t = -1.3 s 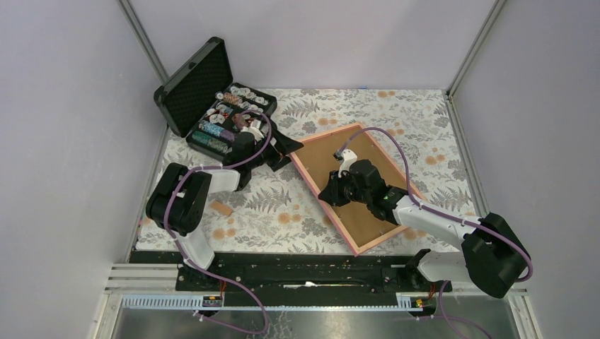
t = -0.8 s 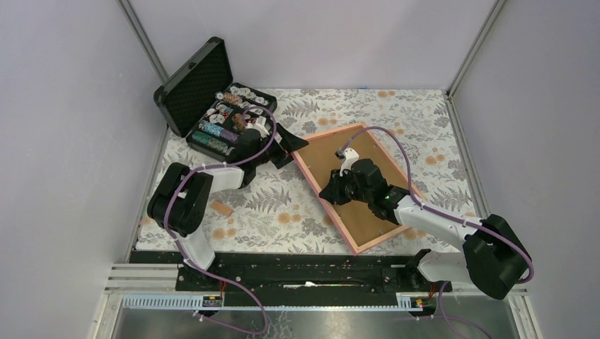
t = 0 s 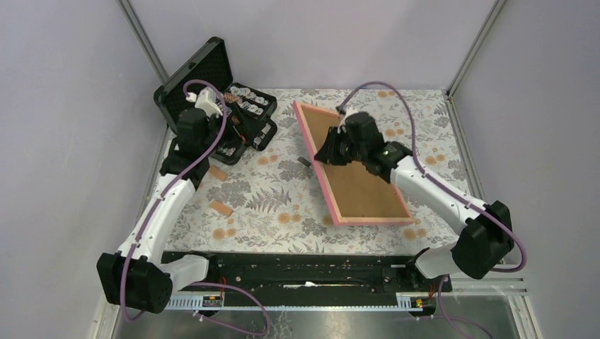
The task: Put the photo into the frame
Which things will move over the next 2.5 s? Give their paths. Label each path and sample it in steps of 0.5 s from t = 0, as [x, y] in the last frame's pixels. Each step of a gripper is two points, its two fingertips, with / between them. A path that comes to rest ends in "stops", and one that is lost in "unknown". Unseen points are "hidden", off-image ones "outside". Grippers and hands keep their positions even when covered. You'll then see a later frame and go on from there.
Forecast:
pink picture frame: [350, 169] [369, 145] [381, 129] [360, 144] [342, 156] [342, 156]
small dark clip: [304, 162] [304, 162] [304, 162] [295, 159] [280, 154] [280, 154]
robot's left gripper: [244, 131]/[263, 123] [236, 133]/[257, 126] [232, 141]/[253, 132] [235, 140]/[254, 132] [238, 140]/[256, 132] [246, 142]/[263, 137]
robot's right gripper: [317, 157]/[319, 157] [338, 104]/[339, 106] [415, 94]/[414, 96] [411, 131]/[411, 131] [399, 148]/[403, 156] [358, 175]/[377, 182]

